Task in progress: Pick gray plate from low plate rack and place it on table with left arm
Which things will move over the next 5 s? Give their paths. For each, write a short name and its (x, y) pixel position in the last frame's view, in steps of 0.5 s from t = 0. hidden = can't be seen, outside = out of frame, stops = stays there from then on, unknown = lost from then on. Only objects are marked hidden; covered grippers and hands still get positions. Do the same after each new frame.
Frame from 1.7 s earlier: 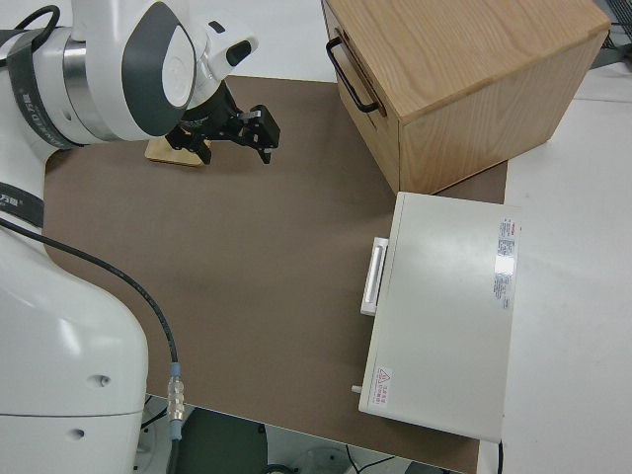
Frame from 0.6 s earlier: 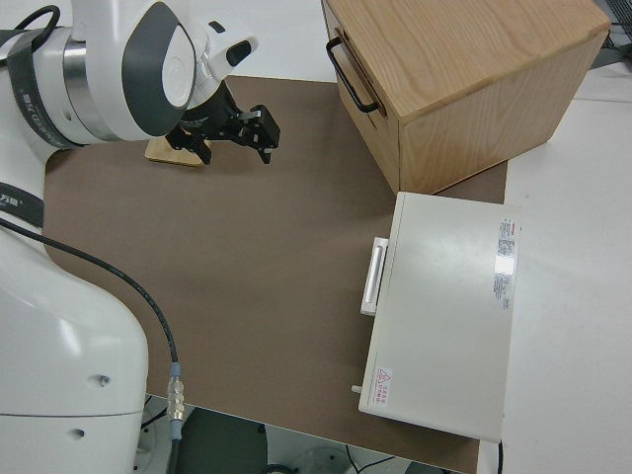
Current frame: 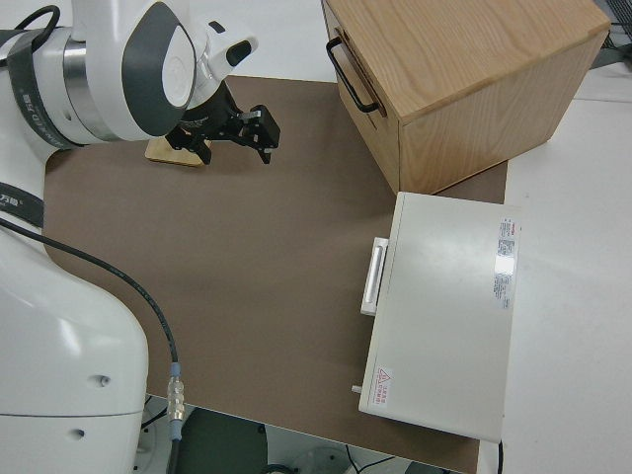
gray plate: hidden hidden (24, 230) (31, 237) (39, 244) (46, 250) (52, 252) stops

